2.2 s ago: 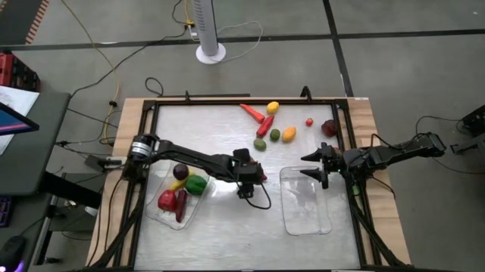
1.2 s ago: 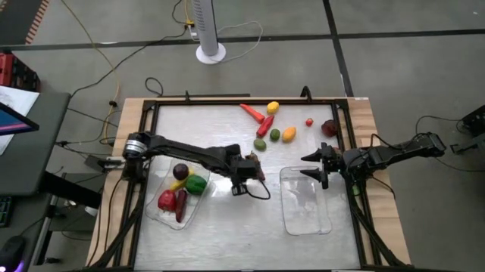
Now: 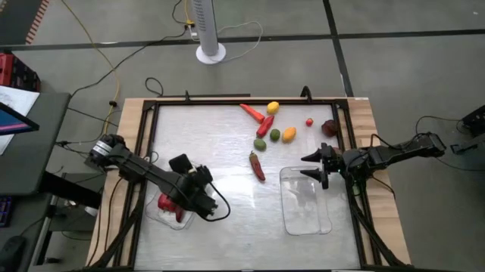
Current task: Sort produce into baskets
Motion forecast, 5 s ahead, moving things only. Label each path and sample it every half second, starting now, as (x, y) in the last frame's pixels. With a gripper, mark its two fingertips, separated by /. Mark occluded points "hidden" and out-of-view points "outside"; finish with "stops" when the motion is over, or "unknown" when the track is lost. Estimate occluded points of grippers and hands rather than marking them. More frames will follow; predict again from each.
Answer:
robot's left gripper: (192, 168)/(198, 181) (215, 160)/(220, 174) (252, 162)/(252, 176) (261, 167)/(258, 179) (258, 170)/(257, 173) (250, 171)/(249, 171) (238, 171)/(238, 171) (223, 169)/(223, 169) (208, 187)/(208, 188) (186, 186)/(188, 192) (205, 161)/(209, 174)

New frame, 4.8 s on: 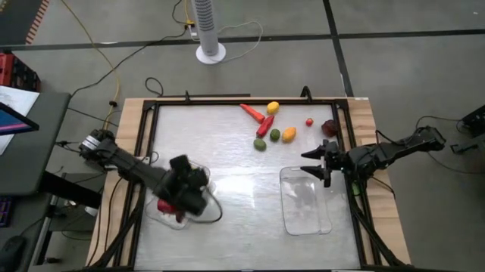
orange mango: (289, 134) (289, 134) (289, 134) (289, 134) (289, 134) (287, 134) (289, 135) (293, 138) (297, 141) stops
robot's left gripper: (195, 172)/(199, 185) (224, 149)/(227, 162) (231, 146)/(233, 158) (241, 129)/(246, 141) (233, 124)/(239, 135) (230, 121)/(236, 133) (228, 119)/(234, 131) (231, 122)/(235, 134) (234, 127)/(237, 141) (229, 125)/(232, 138) (228, 128)/(231, 142)
robot's right gripper: (300, 168)/(301, 155) (301, 170)/(302, 157) (302, 155)/(307, 143) (288, 135)/(299, 121) (281, 134)/(292, 121) (282, 140)/(291, 128) (286, 141)/(294, 131) (288, 144)/(295, 133) (294, 149)/(301, 135) (292, 146)/(299, 133) (291, 151)/(297, 141)

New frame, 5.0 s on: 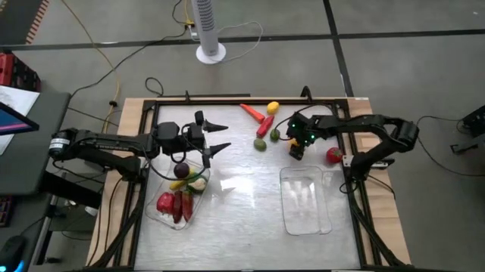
orange mango: (296, 141) (299, 150) (306, 178) (304, 184) stops
red tomato: (334, 155) (334, 155) hidden (334, 155) (334, 155) (334, 155) (335, 155) (330, 151) (311, 149) (303, 166) (301, 183)
robot's left gripper: (228, 128)/(231, 142) (227, 129)/(231, 143) (228, 129)/(231, 143) (229, 131)/(231, 146) (229, 135)/(231, 149) (226, 137)/(227, 151) (225, 139)/(226, 153) (225, 139)/(226, 154) (223, 138)/(225, 153) stops
robot's right gripper: (291, 151)/(297, 141) (293, 158)/(297, 148) (303, 178)/(309, 164) (320, 157)/(331, 144) (329, 158)/(339, 144) (329, 159)/(339, 144) (331, 162)/(341, 148) (333, 160)/(341, 149) (308, 147)/(316, 135) (304, 177)/(309, 162) (304, 186)/(310, 167)

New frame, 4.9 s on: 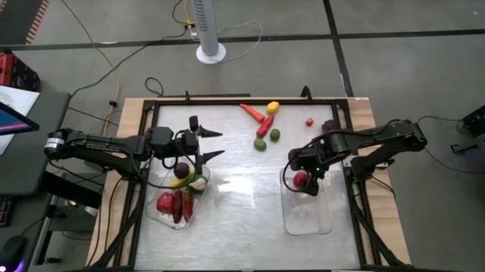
red tomato: (302, 180) (298, 196) (294, 191) (293, 195) stops
green lime: (275, 134) (275, 134) hidden hidden (275, 134) (275, 145) (285, 165) (299, 183) (298, 184) (288, 183) (286, 183)
robot's right gripper: (304, 186)/(310, 168) (297, 164)/(304, 146) (269, 135)/(277, 121) (272, 138)/(279, 127) (273, 136)/(278, 128) (277, 145)/(279, 137) (290, 173)/(291, 163) (303, 189)/(304, 180) (301, 188)/(304, 176) (283, 165)/(287, 151) (258, 145)/(265, 130)

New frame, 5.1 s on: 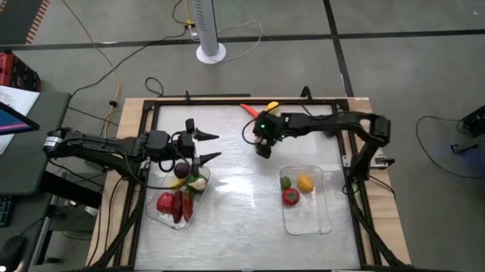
small green avocado: (260, 144) (260, 144) hidden (282, 158) (292, 175) (298, 185) stops
robot's left gripper: (219, 137)/(221, 151) (219, 138)/(221, 152) (218, 135)/(221, 149) (216, 129)/(220, 143) (215, 125)/(220, 137) (216, 127)/(221, 140) (216, 128)/(221, 141) (217, 129)/(221, 142) (215, 133)/(218, 148) (214, 138)/(216, 153) (215, 138)/(217, 153)
robot's right gripper: (257, 146)/(263, 133) (259, 148)/(263, 137) (264, 147)/(267, 139) (279, 162)/(282, 153) (295, 185)/(297, 174) (300, 165)/(307, 153) (305, 143)/(313, 132) (313, 133)/(326, 121) (325, 136)/(339, 124) (325, 135)/(333, 124) (304, 155)/(314, 143)

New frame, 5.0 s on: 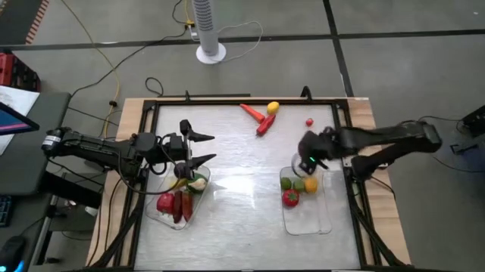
robot's left gripper: (215, 138)/(217, 153) (215, 137)/(217, 152) (215, 136)/(217, 151) (215, 140)/(217, 154) (209, 150)/(212, 164) (208, 159)/(210, 173) (206, 169)/(207, 184) (206, 168)/(207, 183) (205, 164)/(207, 179) stops
robot's right gripper: (304, 155)/(314, 143) (304, 185)/(316, 169) (294, 165)/(305, 149) (281, 152)/(290, 139) (276, 132)/(286, 122) (262, 139)/(265, 122) (262, 139)/(259, 126) (264, 134)/(262, 122) (263, 134)/(262, 127) (264, 137)/(262, 130) (264, 150)/(264, 142)

